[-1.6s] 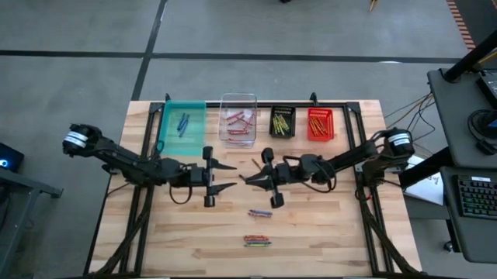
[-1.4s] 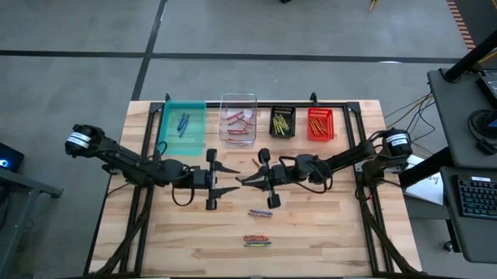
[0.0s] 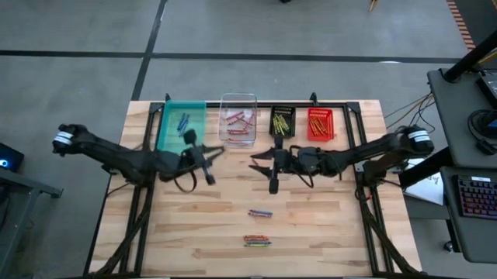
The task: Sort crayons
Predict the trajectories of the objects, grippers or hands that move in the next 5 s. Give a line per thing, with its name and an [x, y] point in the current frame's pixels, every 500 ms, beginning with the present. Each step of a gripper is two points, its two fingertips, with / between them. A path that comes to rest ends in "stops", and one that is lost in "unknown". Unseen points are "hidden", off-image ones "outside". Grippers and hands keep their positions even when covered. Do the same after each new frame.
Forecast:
blue crayon: [224, 150] hidden hidden hidden hidden hidden hidden [200, 131] stops
robot's left gripper: [227, 149]/[227, 149] [202, 118]/[202, 118] [189, 117]/[189, 117] [190, 120]/[190, 120] [189, 118]/[192, 120] [195, 114]/[197, 116] [205, 123]/[207, 126] [207, 139]/[208, 142] [210, 142]/[211, 146] stops
robot's right gripper: [249, 165]/[250, 158] [254, 162]/[256, 155] [254, 164]/[255, 157] [254, 163]/[255, 157] [254, 164]/[256, 157] [255, 161]/[257, 155] [255, 159]/[257, 154] [260, 160]/[263, 156] [261, 166]/[264, 161] [260, 167]/[263, 163] [259, 172]/[261, 168]

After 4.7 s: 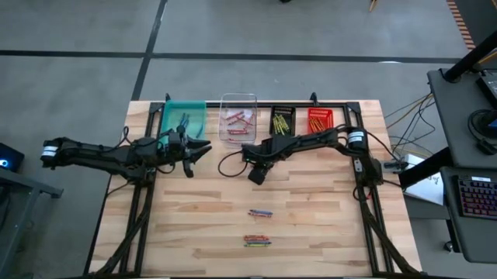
robot's right gripper: [259, 168]/[262, 163] [260, 172]/[261, 171] [259, 168]/[259, 168] [264, 157]/[264, 157] [282, 135]/[283, 135] [305, 121]/[305, 121] [320, 118]/[320, 118] [321, 122]/[321, 122] [321, 124]/[322, 123] [319, 122]/[320, 121] [314, 110]/[316, 110]

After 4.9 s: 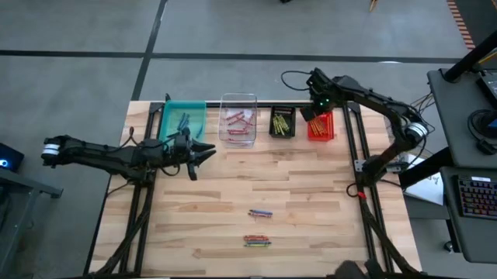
robot's left gripper: [215, 147]/[216, 151] [224, 152]/[225, 156] [232, 164]/[232, 169] [241, 176]/[241, 180] [253, 192]/[253, 196] [259, 202]/[259, 207] stops
robot's right gripper: [316, 112]/[317, 111] [303, 122]/[305, 121] [282, 168]/[282, 166] [281, 197]/[281, 195] [282, 206]/[282, 204] stops

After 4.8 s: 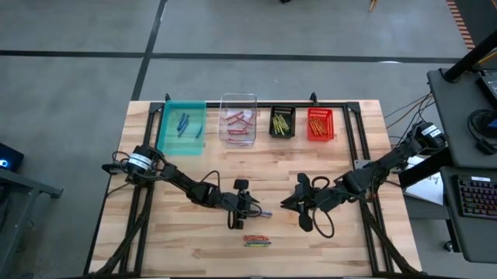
blue crayon: [261, 212] [261, 211] [262, 208] [262, 206] [262, 205] hidden hidden hidden hidden [199, 133] [200, 133]
robot's left gripper: [259, 203]/[258, 211] [260, 202]/[260, 210] [260, 203]/[258, 211] [259, 202]/[259, 208] [259, 204]/[259, 206] [258, 198]/[258, 198] [228, 167]/[228, 167] [181, 133]/[181, 133] [180, 123]/[180, 123] [182, 119]/[184, 121] [188, 117]/[191, 120]
robot's right gripper: [281, 207]/[281, 205] [281, 207]/[281, 205] [281, 207]/[281, 205] [281, 206]/[281, 205] [281, 206]/[281, 205] [281, 206]/[281, 204] [278, 201]/[279, 199] [278, 198]/[278, 196] stops

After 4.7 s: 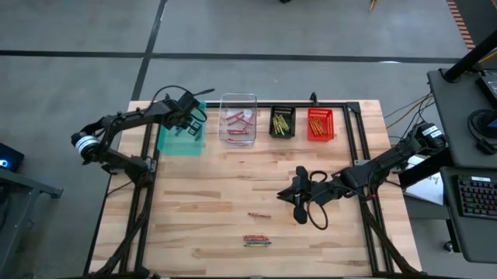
robot's left gripper: [181, 118]/[185, 120] [195, 121]/[198, 124] [205, 143]/[208, 147] [218, 173]/[219, 178] stops
robot's right gripper: [277, 197]/[277, 195] [275, 196]/[276, 194] [272, 190]/[272, 188] [267, 191]/[267, 189] [262, 203]/[262, 201] [263, 215]/[263, 213] [263, 217]/[263, 215] [262, 216]/[262, 215] [259, 218]/[259, 213] [261, 214]/[261, 213] [258, 210]/[258, 209]

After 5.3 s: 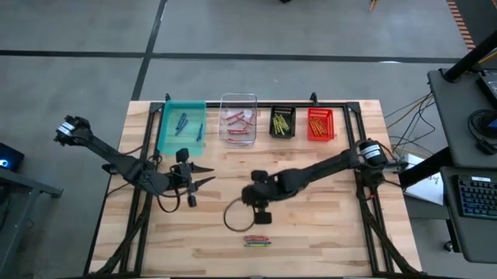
robot's left gripper: [214, 171]/[215, 176] [210, 168]/[211, 173] [203, 163]/[204, 168] [198, 156]/[200, 161] [198, 156]/[200, 161] [198, 156]/[200, 161] [200, 157]/[201, 162] [205, 162]/[206, 167] [209, 166]/[211, 171] [216, 174]/[217, 179] [231, 191]/[231, 196]
robot's right gripper: [251, 201]/[251, 201] [233, 168]/[233, 168] [228, 120]/[228, 120] [232, 117]/[232, 117] [238, 120]/[238, 119] [240, 123]/[240, 123] [239, 124]/[240, 121] [236, 122]/[236, 120] [249, 155]/[250, 153] [261, 203]/[261, 201] [258, 232]/[258, 230]

